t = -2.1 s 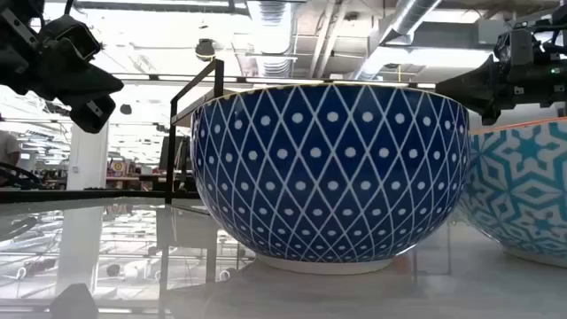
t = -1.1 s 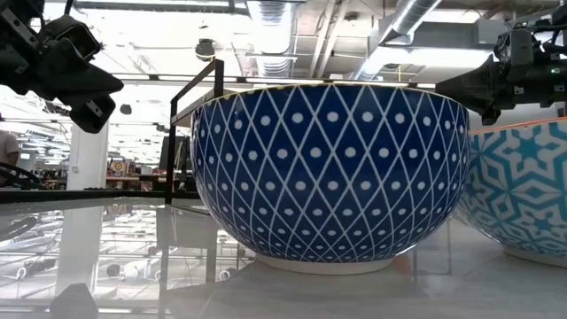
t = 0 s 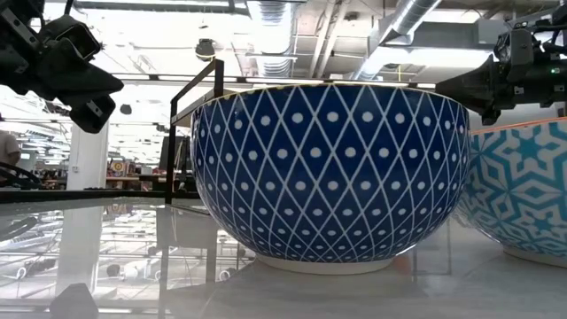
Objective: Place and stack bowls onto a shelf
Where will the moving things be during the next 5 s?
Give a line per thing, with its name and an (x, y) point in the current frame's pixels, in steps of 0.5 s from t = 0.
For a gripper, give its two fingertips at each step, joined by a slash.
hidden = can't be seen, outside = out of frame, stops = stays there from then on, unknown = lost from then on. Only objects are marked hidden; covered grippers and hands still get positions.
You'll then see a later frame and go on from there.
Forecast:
robot's left gripper: (118, 87)/(118, 87) (118, 87)/(118, 87) (127, 90)/(127, 90) (142, 98)/(142, 98) (146, 24)/(144, 16) outside outside outside (339, 38)/(315, 23) (364, 127)/(352, 121) (366, 128)/(362, 123)
robot's right gripper: (438, 90)/(438, 96) (438, 90)/(438, 96) (438, 90)/(438, 96) (438, 90)/(438, 95) (438, 90)/(438, 96) (440, 68)/(439, 78) (446, 45)/(442, 57) (443, 72)/(441, 84) (450, 87)/(448, 99) stops

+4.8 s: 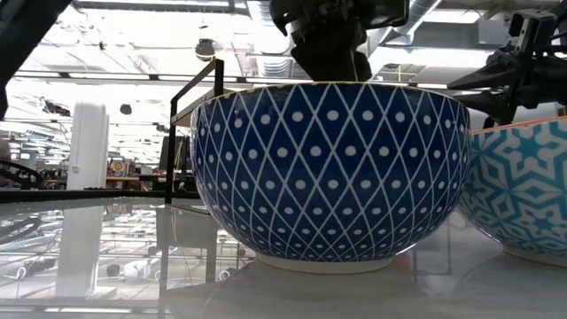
robot's left gripper: (365, 131)/(358, 122) (365, 130)/(362, 125) (374, 154)/(375, 148) (366, 157)/(367, 151) (366, 154)/(366, 154) (361, 129)/(361, 129) (356, 115)/(356, 115) (363, 98)/(363, 98) (370, 84)/(370, 84) (378, 86)/(373, 69) (383, 104)/(379, 87)

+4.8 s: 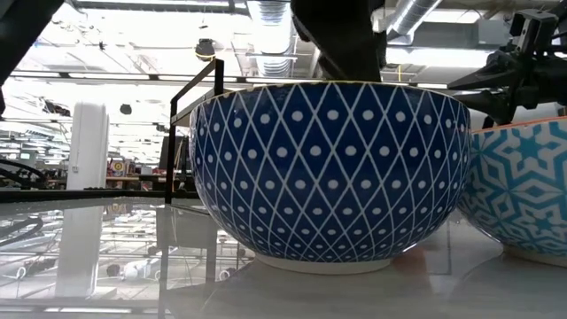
dark blue patterned bowl: (330, 176) (330, 176) (330, 176) (330, 176) (314, 171) stops
robot's left gripper: (381, 107)/(377, 91) (394, 131)/(391, 116) (388, 131)/(387, 124) (380, 141)/(378, 128) (375, 158)/(374, 148) (375, 152)/(375, 151) (361, 134)/(361, 134) (352, 115)/(352, 115) (359, 101)/(359, 101) (368, 95)/(368, 95) (373, 68)/(373, 68)

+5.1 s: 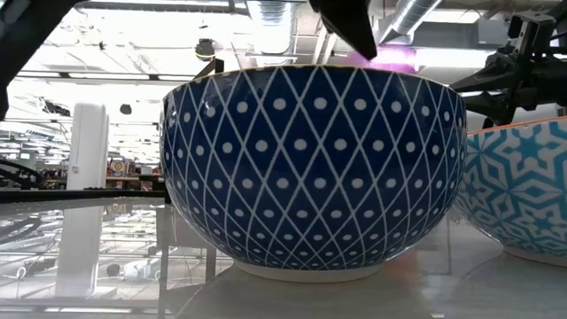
robot's left gripper: (373, 57)/(373, 57) (337, 79)/(337, 79) (330, 91)/(330, 91) (326, 99)/(326, 99) (331, 98)/(328, 99) (349, 41)/(344, 35) (356, 71)/(347, 60) (345, 112)/(332, 103) (334, 149)/(320, 146) (339, 151)/(332, 149) (350, 168)/(342, 167)

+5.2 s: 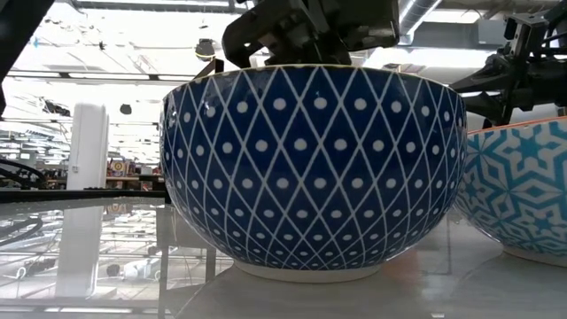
robot's left gripper: (347, 167)/(343, 166) (344, 167)/(344, 167) (351, 122)/(351, 122) (358, 108)/(358, 108) (364, 105)/(364, 105) (360, 106)/(360, 106) (367, 94)/(367, 94) (383, 90)/(383, 90) (386, 89)/(386, 89) (388, 89)/(388, 89) (392, 86)/(392, 86)
robot's right gripper: (446, 94)/(445, 106) (446, 94)/(445, 106) (446, 94)/(445, 106) (446, 94)/(445, 106) (446, 95)/(445, 106) (446, 95)/(445, 106) (447, 94)/(445, 106) (453, 94)/(451, 107) (441, 103)/(439, 115) (435, 100)/(433, 112) (430, 105)/(428, 118)

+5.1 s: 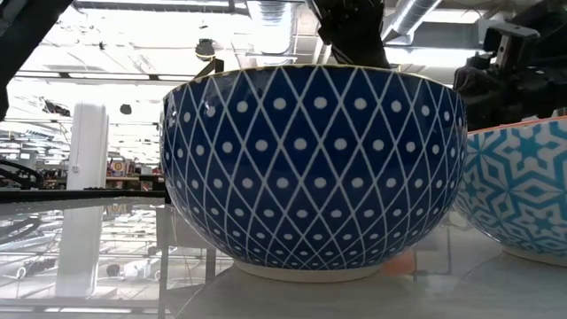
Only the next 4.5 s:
translucent yellow bowl: hidden (400, 103) hidden hidden hidden hidden (379, 56) (349, 70) hidden hidden
robot's left gripper: (393, 85)/(393, 85) (394, 85)/(394, 85) (387, 89)/(387, 89) (388, 89)/(388, 89) (389, 89)/(389, 89) (404, 78)/(404, 78) (395, 17)/(395, 17) (351, 56)/(351, 56) (346, 83)/(346, 83) (351, 86)/(351, 86)
robot's right gripper: (430, 112)/(428, 124) (430, 129)/(429, 140) (429, 91)/(425, 105) (429, 67)/(425, 78) (431, 86)/(428, 96) (428, 104)/(426, 113) (428, 108)/(426, 118) (426, 111)/(424, 120) (423, 112)/(422, 121) (422, 117)/(421, 126)

